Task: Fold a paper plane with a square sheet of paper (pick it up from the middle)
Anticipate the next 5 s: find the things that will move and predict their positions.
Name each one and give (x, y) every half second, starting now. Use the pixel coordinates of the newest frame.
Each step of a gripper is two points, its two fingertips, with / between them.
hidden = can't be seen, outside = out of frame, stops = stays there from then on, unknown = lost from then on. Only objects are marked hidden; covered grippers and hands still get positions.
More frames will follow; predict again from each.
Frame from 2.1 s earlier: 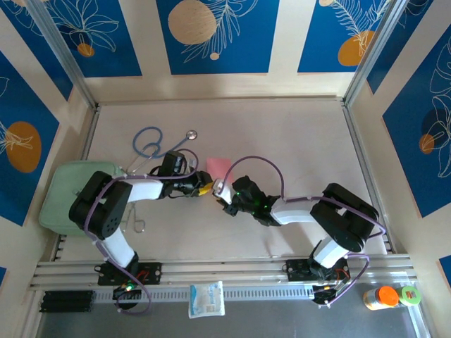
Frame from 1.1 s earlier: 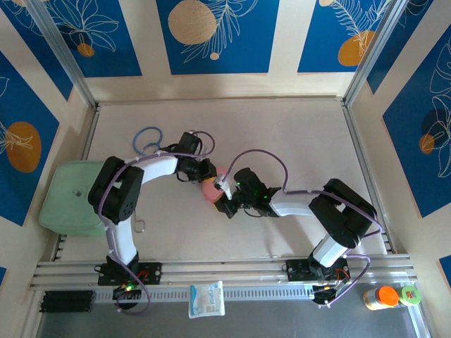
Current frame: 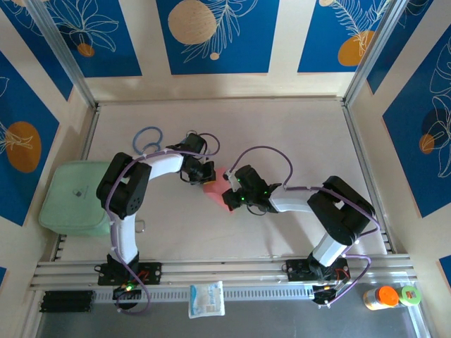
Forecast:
robot's left gripper: (214, 181)/(215, 181) (214, 182)/(215, 181) (215, 182)/(215, 181) (215, 182)/(215, 181) (215, 181)/(216, 181) (216, 182)/(216, 181) (216, 181)/(216, 181) (211, 175)/(216, 172) (216, 187)/(219, 185) (218, 188)/(220, 186) (216, 193)/(218, 192)

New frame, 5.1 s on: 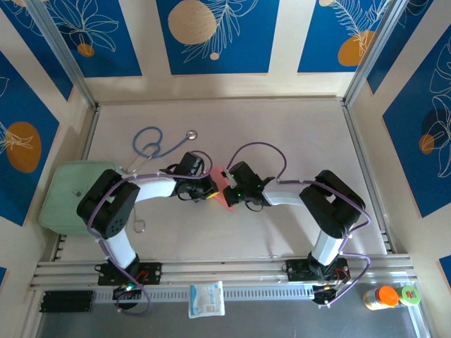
robot's right gripper: (228, 193)/(228, 193) (228, 193)/(228, 193) (228, 193)/(228, 193) (230, 186)/(235, 185) (225, 196)/(226, 196) (225, 204)/(226, 204) (227, 204)/(228, 204) (227, 205)/(228, 204) (232, 209)/(232, 209) (231, 205)/(231, 205) (228, 203)/(229, 203)

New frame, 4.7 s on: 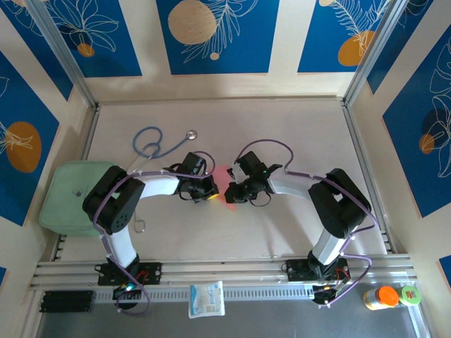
robot's left gripper: (217, 195)/(217, 194) (217, 194)/(217, 194) (221, 197)/(222, 196) (220, 199)/(221, 198) (211, 193)/(212, 192) (200, 184)/(201, 184) (214, 192)/(215, 192) (214, 192)/(214, 192) (214, 192)/(214, 192) (214, 192)/(214, 192) (212, 189)/(215, 188)
robot's right gripper: (227, 200)/(228, 200) (228, 203)/(229, 203) (228, 203)/(228, 203) (229, 203)/(229, 203) (229, 202)/(229, 202) (229, 201)/(229, 201) (229, 201)/(229, 201) (226, 198)/(226, 198) (225, 198)/(225, 198) (235, 209)/(235, 208) (233, 195)/(234, 195)

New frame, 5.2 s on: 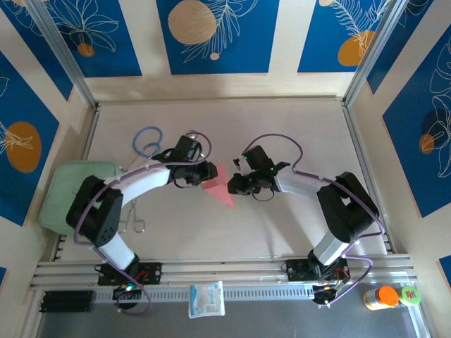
robot's left gripper: (209, 178)/(215, 175) (196, 187)/(206, 181) (202, 189)/(207, 184) (203, 191)/(208, 186) (205, 190)/(210, 186) (207, 188)/(212, 185) (209, 187)/(212, 185) (209, 184)/(212, 181) (211, 181)/(212, 181) stops
robot's right gripper: (230, 190)/(231, 190) (221, 187)/(223, 187) (225, 190)/(227, 190) (227, 192)/(229, 192) (228, 192)/(230, 192) (228, 191)/(230, 191) (228, 190)/(230, 190) (228, 189)/(231, 189) (228, 189)/(231, 189) (227, 185)/(234, 182) (222, 196)/(229, 192)

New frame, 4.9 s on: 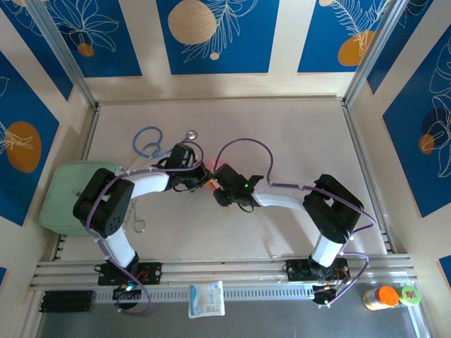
robot's left gripper: (212, 179)/(213, 179) (212, 179)/(213, 179) (210, 179)/(212, 178) (197, 182)/(200, 179) (207, 186)/(210, 183) stops

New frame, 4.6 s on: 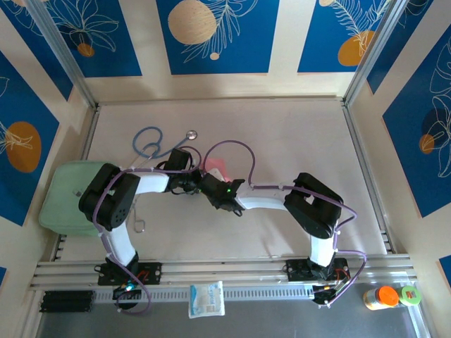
robot's left gripper: (209, 186)/(212, 183) (209, 186)/(212, 183) (209, 186)/(212, 182) (203, 185)/(207, 182) (205, 187)/(208, 184) (210, 188)/(214, 185) (213, 186)/(217, 183) (214, 187)/(219, 182) stops

